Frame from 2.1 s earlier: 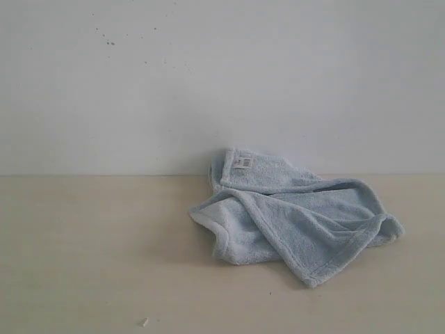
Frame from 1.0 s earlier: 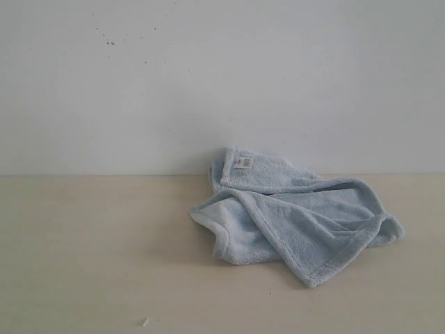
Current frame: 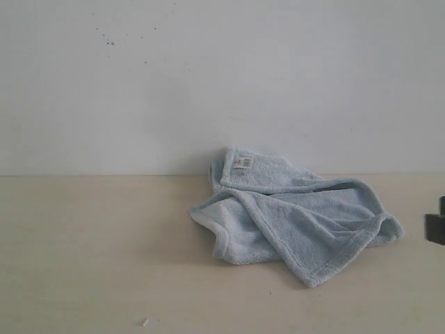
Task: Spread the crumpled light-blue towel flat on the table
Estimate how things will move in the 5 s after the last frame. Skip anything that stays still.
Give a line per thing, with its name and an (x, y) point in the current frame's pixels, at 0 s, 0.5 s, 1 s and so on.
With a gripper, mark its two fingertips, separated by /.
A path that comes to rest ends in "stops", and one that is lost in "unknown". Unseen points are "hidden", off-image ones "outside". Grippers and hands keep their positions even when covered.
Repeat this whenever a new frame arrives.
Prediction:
light-blue towel: (292, 214) (292, 214) (292, 214) (264, 240) (239, 263) stops
robot's left gripper: outside outside outside outside outside outside outside outside outside outside (46, 174)/(48, 174)
robot's right gripper: (444, 207)/outside (315, 257)/(315, 257) (312, 272)/(312, 272) (203, 331)/(203, 330) outside (205, 295)/(205, 295) (287, 237)/(287, 237) (289, 230)/(289, 230) (290, 214)/(290, 214) (293, 201)/(293, 201) (293, 199)/(293, 199)

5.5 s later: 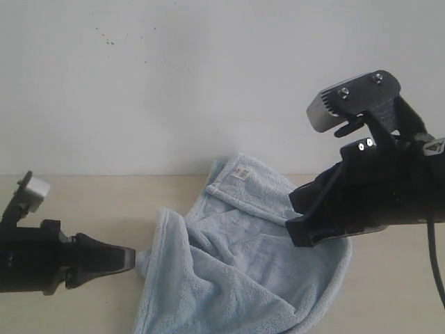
light-blue towel: (239, 263) (239, 263) (239, 263) (238, 263) (206, 268) (188, 272) (188, 272) (188, 272) (188, 272) (192, 271) (196, 271)
robot's left gripper: (133, 260)/(135, 260) (168, 294)/(170, 296) (171, 333)/outside outside outside outside outside outside outside outside outside
robot's right gripper: (293, 198)/(293, 198) (295, 206)/(295, 206) (300, 218)/(300, 218) (300, 218)/(300, 218) (300, 218)/(300, 218) (297, 219)/(298, 219) (229, 196)/(249, 187) (199, 205)/(219, 193) (225, 230)/(242, 219) (237, 226)/(241, 224) (242, 223)/(243, 222)

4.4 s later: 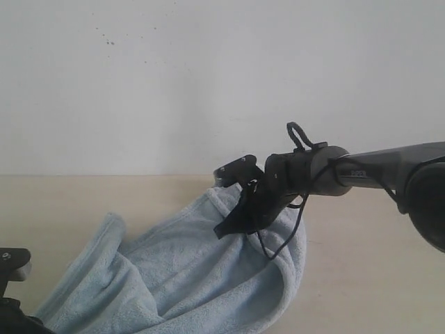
robot's right gripper: (239, 227)/(243, 225) (238, 224)/(239, 224) (223, 219)/(242, 209) (209, 221)/(229, 209) (204, 218)/(213, 212) (236, 193)/(236, 193) (206, 204)/(224, 194) (207, 207)/(213, 204) (227, 202)/(232, 199) (215, 201)/(234, 191) (201, 226)/(220, 214)

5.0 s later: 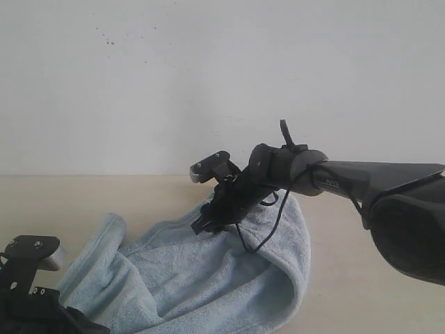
light-blue towel: (197, 271) (198, 271) (215, 272) (216, 272) (216, 271) (220, 269) (226, 265) (233, 262) (254, 284) (259, 289) (257, 289)
robot's right gripper: (201, 226)/(220, 214) (212, 220)/(218, 215) (236, 222)/(243, 217) (256, 222)/(265, 216) (254, 233)/(272, 223) (259, 241)/(267, 236) (280, 213)/(286, 212) (396, 200)/(402, 201) outside (436, 233)/outside (404, 233)/(438, 245)

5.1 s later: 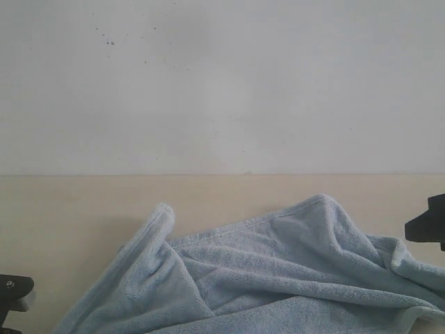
robot's right gripper: (406, 231)/(440, 243) (421, 231)/(421, 231) (406, 233)/(406, 233) (391, 235)/(392, 235) (391, 235)/(392, 235) (391, 235)/(392, 235) (398, 247)/(398, 247) (407, 290)/(408, 290) (435, 287)/(435, 287) outside outside

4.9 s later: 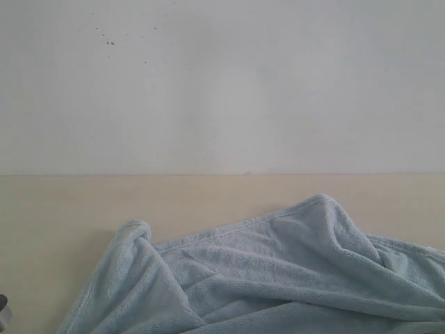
light-blue towel: (263, 294) (263, 294) (263, 294) (263, 294) (292, 296) (300, 297) (301, 298) (301, 298) (296, 299) (279, 301) (268, 303)
robot's left gripper: outside outside outside outside outside outside (92, 316)/(94, 316) outside outside outside outside
robot's right gripper: outside outside (438, 262)/(438, 262) (444, 279)/(444, 279) outside outside outside outside outside outside outside

